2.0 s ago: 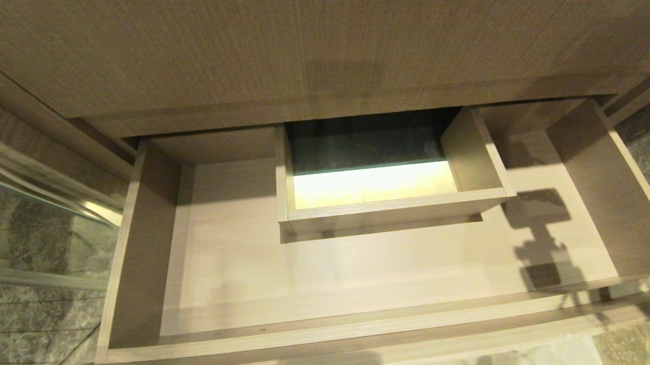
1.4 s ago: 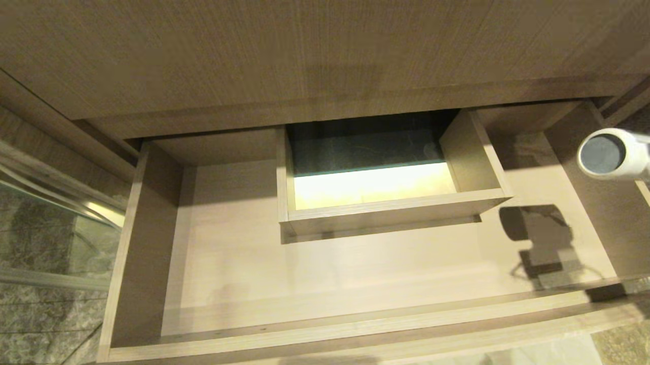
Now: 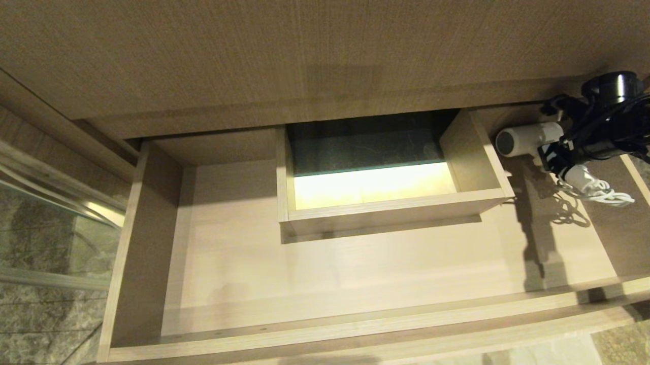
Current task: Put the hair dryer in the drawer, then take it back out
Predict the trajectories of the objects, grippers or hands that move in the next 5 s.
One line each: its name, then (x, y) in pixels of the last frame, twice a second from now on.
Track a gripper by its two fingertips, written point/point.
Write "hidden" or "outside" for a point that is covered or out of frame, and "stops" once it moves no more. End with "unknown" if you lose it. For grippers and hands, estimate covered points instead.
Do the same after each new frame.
white hair dryer: (560, 158) (546, 173) (545, 174) (545, 174) (545, 174) (545, 174) (545, 174) (545, 174) (537, 159) (520, 125) hidden
light wooden drawer: (376, 238) (376, 238) (376, 238) (376, 238) (376, 238) (376, 238) (376, 238) (375, 238) (372, 222) (366, 181) (362, 156)
robot's right gripper: (538, 159)/(558, 154) (532, 168)/(564, 159) (594, 150)/(625, 137) outside outside outside outside outside outside outside outside

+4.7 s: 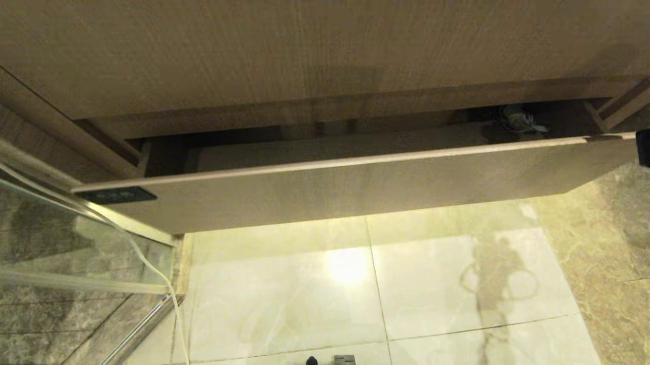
light wooden drawer: (363, 162) (361, 150) (359, 138) stops
robot's right gripper: outside outside (637, 195)/(638, 194) (533, 170)/(534, 163) (485, 175)/(480, 137) (475, 164)/(466, 110) (462, 167)/(455, 111) (463, 162)/(461, 107) (458, 141)/(463, 82) (449, 145)/(455, 86) (436, 142)/(444, 85)

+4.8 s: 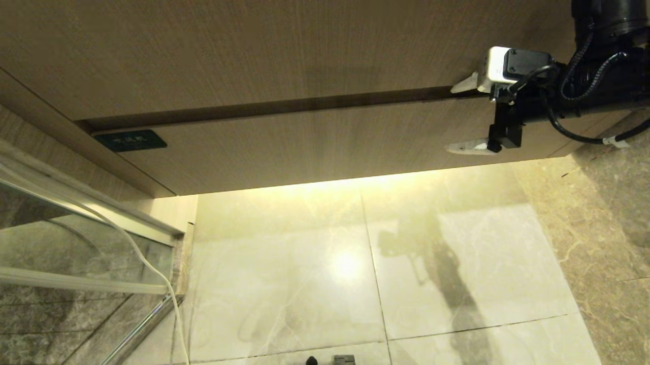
white hair dryer: hidden hidden hidden hidden hidden hidden hidden hidden (519, 117) (519, 121) (534, 152)
light wooden drawer: (359, 137) (359, 137) (359, 137) (359, 137) (359, 137) (359, 137) (359, 141) (361, 155) (364, 177) (366, 187) (371, 218)
robot's right gripper: (441, 141)/(448, 84) (433, 142)/(442, 88) (431, 147)/(440, 95) (431, 149)/(441, 100) (435, 149)/(448, 101) (439, 157)/(450, 109) (444, 167)/(453, 119) (449, 184)/(456, 137) (461, 207)/(463, 159) (517, 258)/(514, 207) (535, 264)/(531, 215)

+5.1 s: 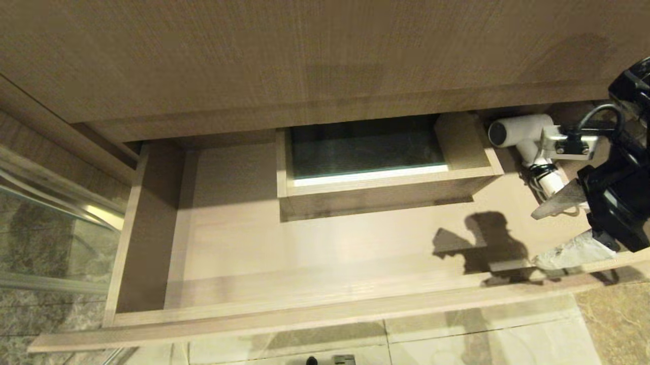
white hair dryer: (536, 157) (549, 181) (549, 181) (549, 181) (549, 181) (549, 181) (549, 181) (550, 182) (550, 182) (591, 169) (645, 185)
light wooden drawer: (372, 223) (377, 245) stops
robot's right gripper: (538, 267)/(531, 217) (588, 260)/(587, 214) outside outside (578, 178)/(598, 175) (547, 178)/(583, 173) (524, 182)/(563, 178) (512, 185)/(552, 181) (525, 185)/(543, 182) (564, 178)/(582, 171) outside

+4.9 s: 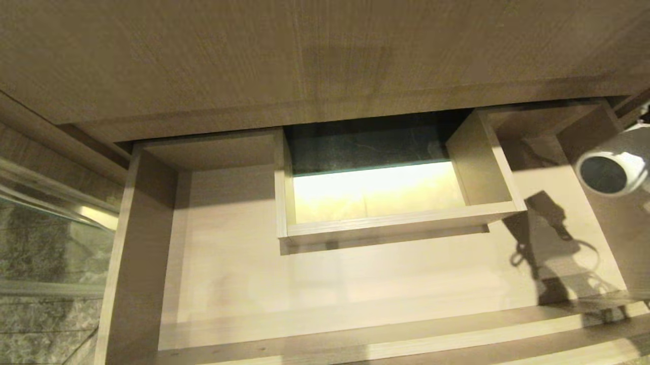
light wooden drawer: (378, 248) (378, 249) (379, 250) (381, 250) (383, 253) (389, 260) (436, 279) (445, 283) (426, 275) (399, 267) (392, 269)

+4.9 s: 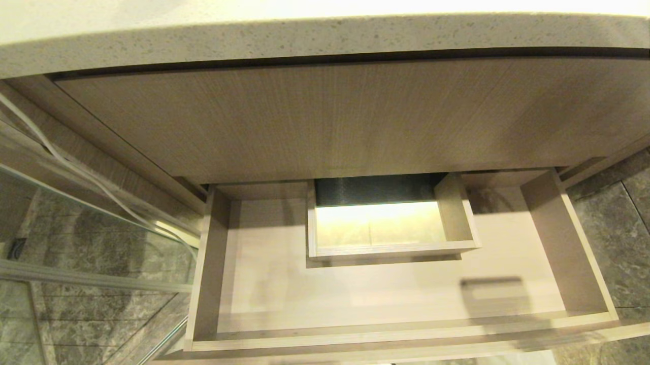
light wooden drawer: (392, 266) (392, 280) (398, 304) (399, 309) (399, 309) (399, 309) (399, 309) (399, 309) (399, 309) (399, 309) (398, 303)

